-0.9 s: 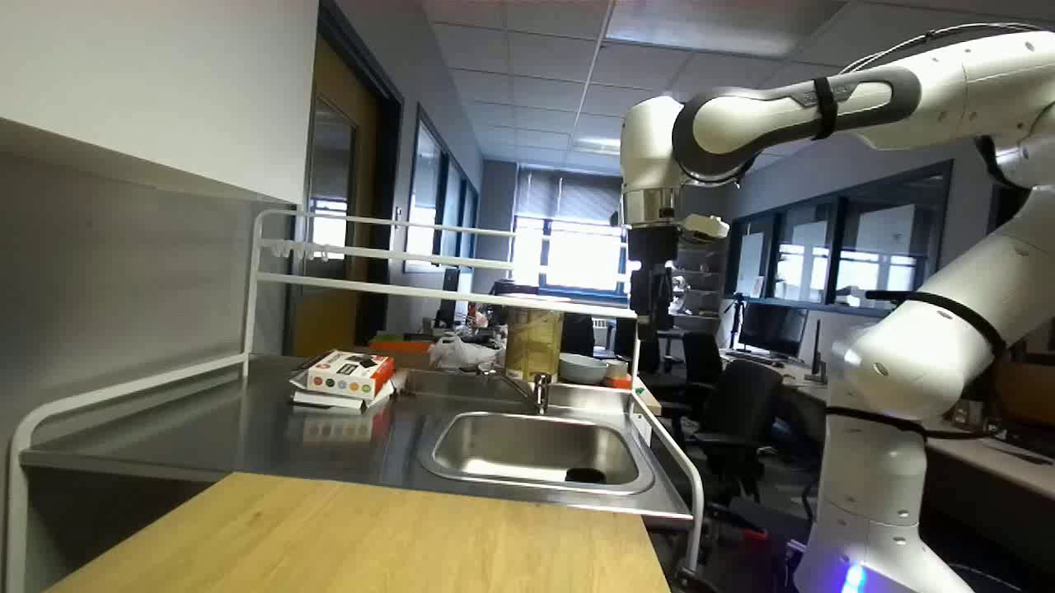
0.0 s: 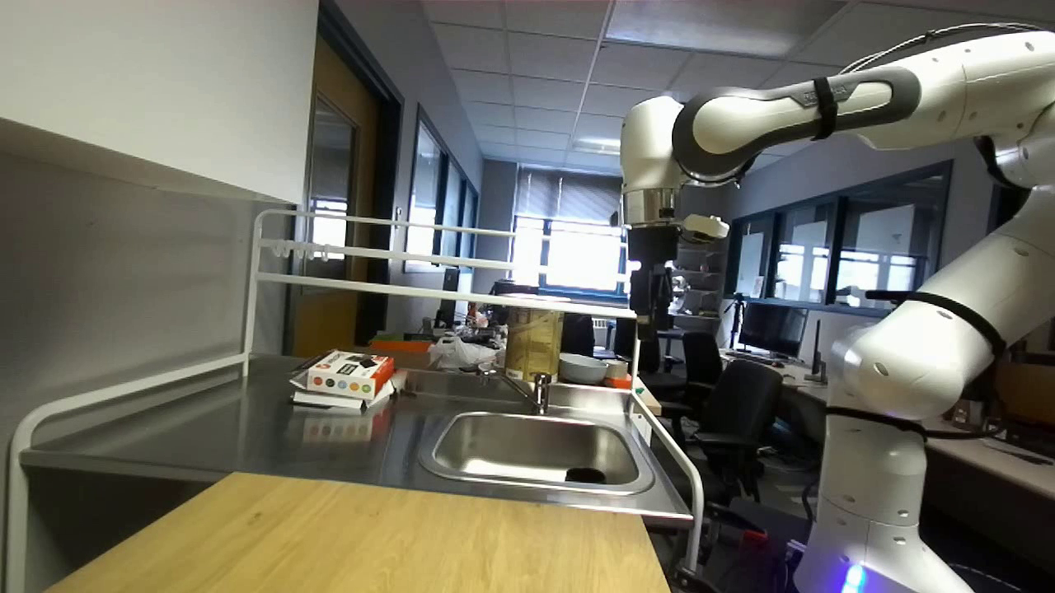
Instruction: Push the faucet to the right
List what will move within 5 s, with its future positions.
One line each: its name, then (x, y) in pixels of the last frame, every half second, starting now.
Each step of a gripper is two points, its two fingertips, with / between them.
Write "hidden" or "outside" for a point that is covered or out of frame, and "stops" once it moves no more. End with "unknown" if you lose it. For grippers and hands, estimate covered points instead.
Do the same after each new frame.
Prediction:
gripper: (660, 328)/(645, 336) (657, 330)/(642, 338) (624, 330)/(597, 336) (576, 332)/(537, 333) (531, 330)/(487, 327) (511, 342)/(471, 340) (503, 357)/(467, 357) (507, 377)/(472, 378) (502, 391)/(482, 392) (497, 392)/(493, 392) (498, 395)/(495, 395)

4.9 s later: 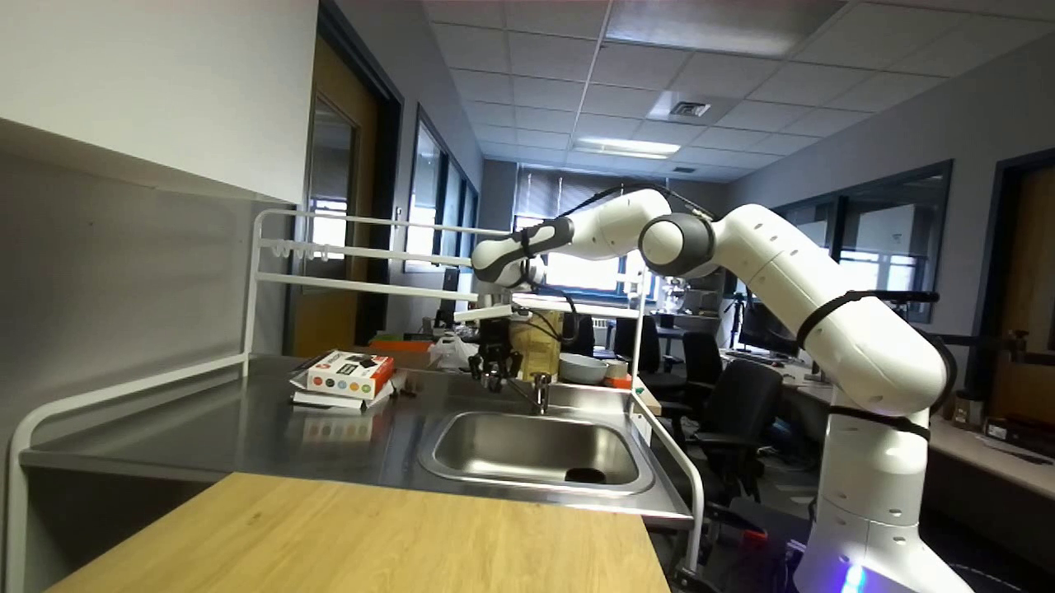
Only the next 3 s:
chrome faucet: (521, 387) (524, 388) (530, 390) (542, 393) (556, 394) (565, 395) (567, 395)
gripper: (498, 394)/(494, 394) (504, 399)/(501, 400) (519, 407)/(516, 407) (544, 409)/(540, 410) (580, 420)/(576, 420) (603, 421)/(586, 422) (629, 427)/(590, 434)

